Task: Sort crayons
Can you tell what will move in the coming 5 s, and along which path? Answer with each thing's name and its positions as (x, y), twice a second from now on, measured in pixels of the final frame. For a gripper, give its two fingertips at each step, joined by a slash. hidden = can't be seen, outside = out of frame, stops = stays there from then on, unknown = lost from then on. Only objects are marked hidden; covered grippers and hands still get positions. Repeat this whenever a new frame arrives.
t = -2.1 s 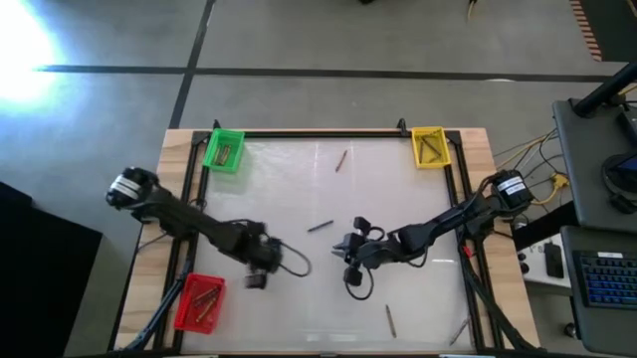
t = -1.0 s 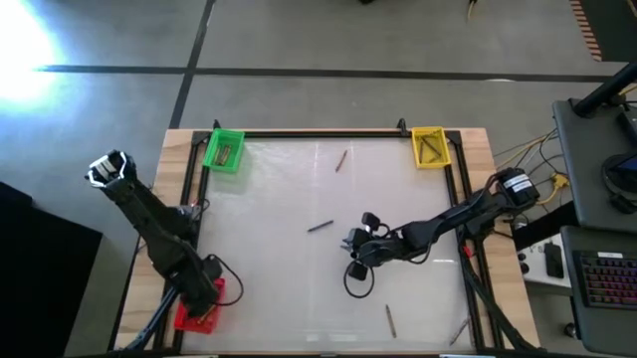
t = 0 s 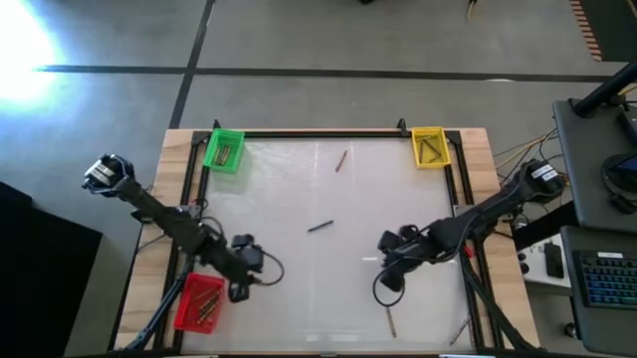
dark gray crayon: (320, 226) (320, 226) (320, 226) (320, 226) (319, 226) (318, 225) hidden hidden (250, 168) (254, 170) (255, 172)
robot's left gripper: (261, 274)/(260, 281) (296, 248)/(296, 255) (322, 236)/(323, 243) (316, 223)/(318, 230) (317, 220)/(319, 225) (314, 218)/(314, 218) (286, 175)/(287, 175) (248, 146)/(252, 148) (249, 150)/(256, 152) (253, 157)/(259, 161) (258, 162)/(263, 166)
robot's right gripper: (383, 266)/(384, 262) (418, 296)/(420, 292) (427, 307)/(429, 304) (374, 282)/(375, 278) (355, 265)/(356, 261) (368, 252)/(370, 248) (375, 250)/(377, 247) (378, 256)/(380, 253) stops

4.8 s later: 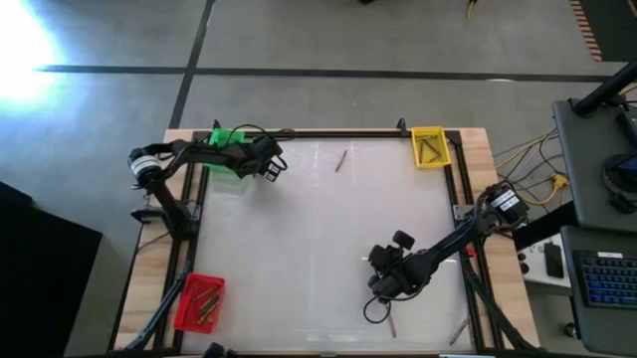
dark gray crayon: (256, 172) (255, 172) hidden hidden hidden hidden (224, 156) stops
orange-brown crayon: (341, 161) (341, 161) (341, 161) (341, 161) (341, 161) (341, 161) hidden (344, 172) (346, 173) (352, 170) (395, 156)
robot's left gripper: (255, 158)/(260, 161) (260, 166)/(261, 166) (255, 158)/(256, 158) (225, 143)/(227, 144) (237, 141)/(247, 143) (277, 168)/(285, 176) (275, 174)/(282, 183) (274, 175)/(282, 183) (271, 178)/(279, 186) (270, 179)/(278, 187) (271, 183)/(278, 191)
robot's right gripper: (379, 257)/(381, 254) (379, 258)/(381, 255) (380, 265)/(382, 262) (377, 262)/(380, 259) (376, 241)/(378, 238) (367, 182)/(370, 180) (348, 161)/(354, 160) (340, 163)/(349, 160) (342, 170)/(346, 168) (347, 172)/(347, 172) (390, 152)/(390, 152)

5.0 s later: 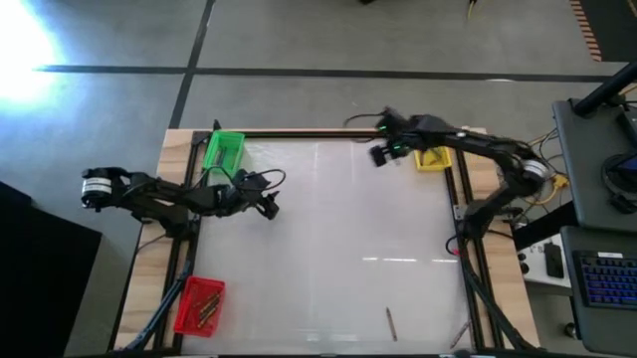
orange-brown crayon: (395, 156) hidden hidden hidden (427, 153) stops
robot's left gripper: (271, 183)/(278, 191) (282, 184)/(289, 192) (292, 190)/(299, 199) (291, 191)/(297, 201) (285, 200)/(290, 212) (287, 197)/(293, 208) (291, 214)/(294, 226) (290, 237)/(291, 250) (287, 246)/(287, 259) (296, 250)/(295, 263) (301, 265)/(297, 279)
robot's right gripper: (390, 152)/(390, 152) (423, 140)/(425, 140) (414, 144)/(423, 141) (388, 187)/(395, 181) (387, 260)/(392, 252) (386, 297)/(391, 290) (380, 327)/(387, 319) (387, 325)/(395, 319) (387, 324)/(390, 321) (344, 297)/(344, 297) (304, 287)/(304, 287)

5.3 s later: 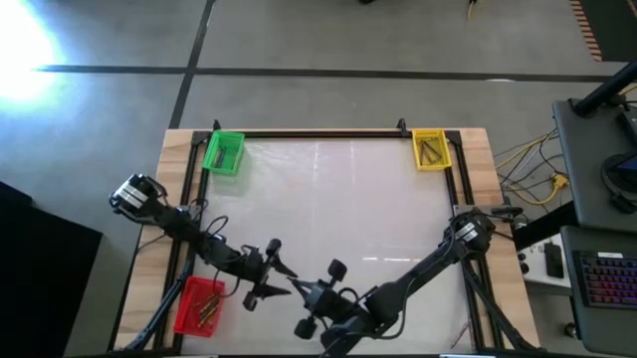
brown crayon: (293, 281) (291, 285) hidden hidden hidden hidden (206, 316) stops
robot's left gripper: (298, 277)/(293, 292) (297, 282)/(295, 288) (282, 283)/(282, 283) (215, 295)/(215, 295) (184, 308)/(185, 315) (208, 296)/(208, 307) (263, 269)/(263, 276) (288, 269)/(289, 275) (291, 269)/(292, 275) (292, 270)/(292, 276) (292, 275)/(292, 281)
robot's right gripper: (295, 279)/(295, 279) (288, 281)/(288, 281) (306, 294)/(311, 287) (338, 306)/(345, 297) (345, 311)/(352, 301) (363, 307)/(371, 298) (414, 306)/(422, 300) (459, 331)/(459, 322) (480, 339)/(475, 331) (465, 338)/(461, 331) (448, 332)/(447, 331)

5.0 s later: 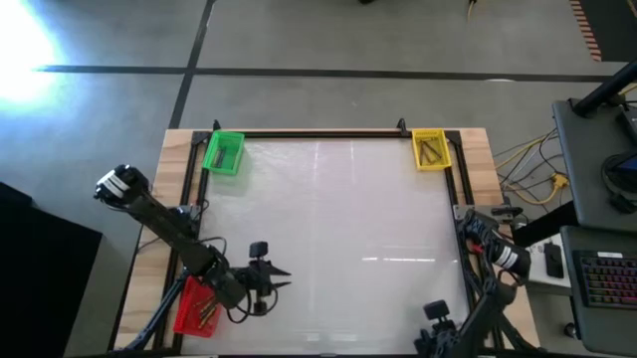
grayish pink crayon: hidden hidden (315, 254) (295, 256) (287, 261) (286, 261) hidden hidden hidden hidden hidden
robot's left gripper: (292, 275)/(292, 281) (288, 264)/(288, 270) (290, 250)/(291, 259) (293, 252)/(295, 267) (297, 262)/(298, 266) (286, 237)/(286, 237) (268, 178)/(268, 178) (248, 147)/(248, 148) (231, 146)/(239, 147) (252, 149)/(260, 153) (259, 156)/(265, 160)
robot's right gripper: (448, 332)/(447, 331) (370, 292)/(370, 292) (306, 257)/(306, 257) (294, 258)/(294, 258) (287, 259)/(287, 259) (290, 250)/(291, 247) (300, 245)/(305, 238) (304, 251)/(308, 243) (312, 248)/(316, 240) (315, 239)/(320, 232) (341, 207)/(347, 202)

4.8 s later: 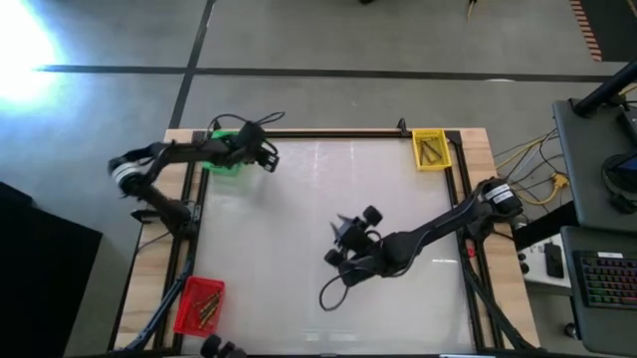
robot's left gripper: (260, 152)/(267, 155) (249, 153)/(255, 157) (241, 150)/(247, 153) (240, 150)/(246, 153) (245, 154)/(249, 156) (244, 157)/(248, 160) (240, 152)/(243, 155) (240, 156)/(240, 156) (240, 149)/(240, 149) (241, 152)/(241, 152) (244, 145)/(245, 145)
robot's right gripper: (332, 222)/(337, 216) (347, 199)/(354, 193) (351, 192)/(358, 187) stops

